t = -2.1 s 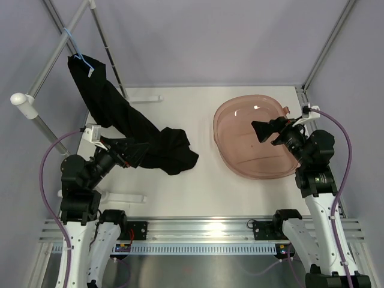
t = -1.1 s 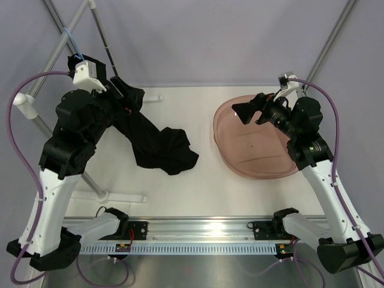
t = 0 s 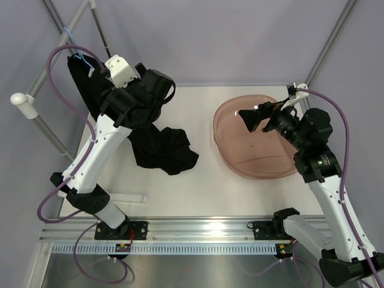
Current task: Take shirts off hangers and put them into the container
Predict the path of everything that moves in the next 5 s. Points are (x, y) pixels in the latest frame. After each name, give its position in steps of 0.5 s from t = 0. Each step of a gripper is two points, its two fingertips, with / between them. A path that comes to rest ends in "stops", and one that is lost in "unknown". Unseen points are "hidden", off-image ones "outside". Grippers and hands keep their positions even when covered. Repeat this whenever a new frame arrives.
black shirt: (133, 125) (133, 122) (133, 120) (133, 117) (146, 109) (160, 111) (177, 129) (188, 134) (189, 135) (192, 135) (197, 132)
light blue wire hanger: (87, 71) (89, 66) (91, 60) (93, 55) (137, 52) (172, 63) (193, 91) (212, 104) (212, 104) (215, 103) (222, 103)
robot's left gripper: (120, 101)/(141, 84) (110, 103)/(126, 89) (113, 98)/(116, 96) (117, 85)/(117, 85) (143, 79)/(143, 79) (170, 106)/(170, 106) (180, 126)/(180, 126) (191, 134)/(191, 134) (192, 135)/(192, 135) (176, 135)/(186, 141) (177, 144)/(177, 144)
robot's right gripper: (241, 111)/(259, 105) (243, 112)/(263, 105) (244, 116)/(263, 109) (243, 115)/(262, 109) (242, 116)/(261, 110) (243, 111)/(263, 106) (226, 96)/(243, 91) (218, 74)/(232, 68) (214, 83)/(215, 82) (218, 81)/(218, 81) (229, 75)/(229, 75)

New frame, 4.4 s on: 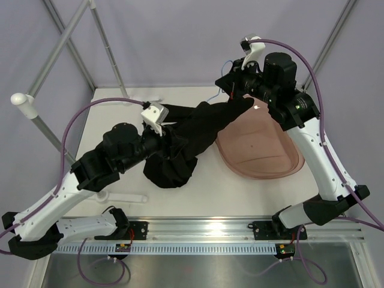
black shirt: (191, 136) (196, 132) (202, 129) (202, 133) (197, 139) (192, 143) (193, 144) (200, 136) (218, 120) (216, 141) (216, 143)
light blue wire hanger: (214, 103) (221, 103) (228, 102) (225, 97) (215, 92) (229, 105) (251, 110) (273, 112) (295, 118) (301, 124) (263, 129)
robot's left gripper: (178, 133)/(188, 139) (178, 144)/(179, 144) (157, 141)/(157, 141) (162, 146)/(162, 146) (176, 148)/(176, 148) (204, 99)/(204, 99) (200, 139)/(200, 139) (231, 77)/(231, 77) (253, 50)/(253, 50) (254, 90)/(262, 93) (200, 70)/(215, 79)
robot's right gripper: (218, 81)/(218, 81) (227, 75)/(227, 75) (242, 76)/(242, 76) (245, 76)/(245, 76) (224, 55)/(224, 55) (247, 61)/(247, 61) (249, 80)/(249, 80) (305, 79)/(305, 79) (320, 95)/(320, 95) (329, 100)/(329, 100) (271, 98)/(271, 98)

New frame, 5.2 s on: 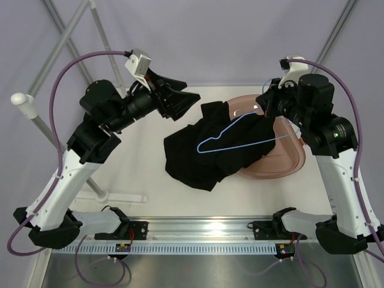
light blue wire hanger: (254, 131) (240, 127) (230, 126) (226, 128) (221, 131) (218, 132) (213, 130) (205, 122) (192, 104) (184, 106) (181, 111)
robot's left gripper: (188, 84)/(201, 94) (203, 124)/(213, 133) (198, 116)/(212, 127) (206, 111)/(215, 117) (204, 111)/(217, 120) (197, 106)/(211, 115) (207, 114)/(217, 121) (209, 115)/(209, 115) (187, 94)/(187, 94) (179, 99)/(179, 99) (178, 98)/(178, 98)
robot's right gripper: (259, 98)/(259, 98) (243, 90)/(243, 90) (231, 97)/(231, 97) (222, 101)/(222, 101) (219, 101)/(219, 101) (218, 106)/(218, 106) (213, 99)/(213, 99) (210, 101)/(222, 95) (224, 129)/(241, 119) (193, 151)/(205, 140) (184, 154)/(194, 145)

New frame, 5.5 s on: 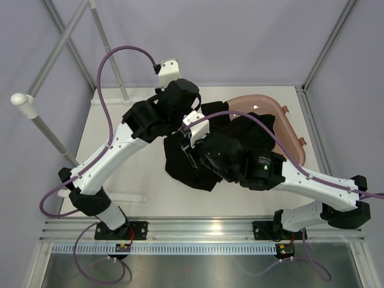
light blue wire hanger: (180, 111) (173, 110) (165, 107) (159, 95) (136, 80) (98, 85) (93, 89) (86, 91) (79, 92) (71, 94) (74, 94)
robot's left gripper: (179, 98)/(179, 98) (174, 97)/(175, 97) (156, 104)/(183, 98) (127, 146)/(149, 145) (140, 162)/(158, 163) (148, 168)/(166, 170) (149, 170)/(167, 172) (152, 170)/(170, 172) (155, 170)/(175, 173) (155, 169)/(176, 172) (184, 147)/(205, 150)
robot's right gripper: (183, 147)/(188, 141) (188, 140)/(188, 140) (188, 140)/(188, 140) (196, 121)/(196, 121) (162, 98)/(162, 98) (141, 106)/(141, 106) (141, 104)/(141, 104) (133, 106)/(133, 106) (132, 109)/(133, 108) (134, 113)/(143, 100) (235, 104)/(263, 88)

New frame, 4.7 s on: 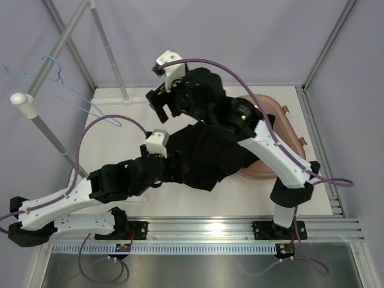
black shirt: (216, 143) (216, 143) (216, 143) (218, 142) (221, 141) (229, 136) (240, 137) (242, 141) stops
light blue wire hanger: (61, 90) (83, 96) (62, 92) (63, 92) (65, 92) (80, 91) (75, 94) (77, 93) (71, 93) (77, 92) (69, 93)
robot's left gripper: (166, 162)/(188, 166) (189, 147)/(209, 149) (189, 162)/(208, 164) (182, 166)/(202, 166) (193, 161)/(193, 161) (197, 118)/(197, 118) (255, 101)/(255, 101) (258, 135)/(261, 137) (214, 134)/(231, 142) (198, 155)/(208, 161) (212, 156)/(219, 162)
robot's right gripper: (151, 104)/(171, 86) (268, 115)/(294, 102) (241, 138)/(265, 125) (244, 141)/(266, 128) (248, 142)/(270, 128) (255, 137)/(279, 126) (271, 126)/(297, 120) (300, 120)/(325, 118) (299, 122)/(323, 119) (283, 129)/(306, 121) (283, 133)/(305, 125)

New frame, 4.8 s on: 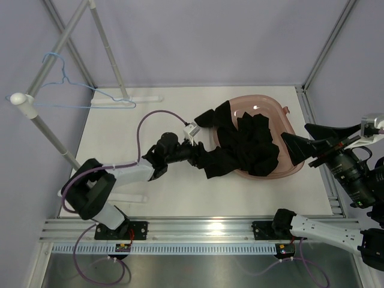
light blue wire hanger: (68, 93) (70, 93) (72, 92) (74, 92) (76, 91) (78, 91) (79, 91) (75, 91) stops
robot's left gripper: (208, 153)/(216, 160) (214, 154)/(221, 160) (207, 151)/(215, 158) (215, 158)/(219, 163) (213, 155)/(213, 155) (249, 120)/(249, 120) (243, 132)/(253, 139) (208, 99)/(227, 105) (183, 117)/(199, 116) (189, 118)/(204, 115) (190, 117)/(204, 115)
robot's right gripper: (282, 131)/(304, 123) (286, 135)/(308, 126) (284, 136)/(306, 127) (283, 136)/(305, 127) (281, 136)/(303, 126) (266, 130)/(290, 121) (277, 124)/(301, 118) (278, 126)/(302, 120) (271, 129)/(296, 122) (274, 132)/(298, 124) (271, 133)/(295, 124)

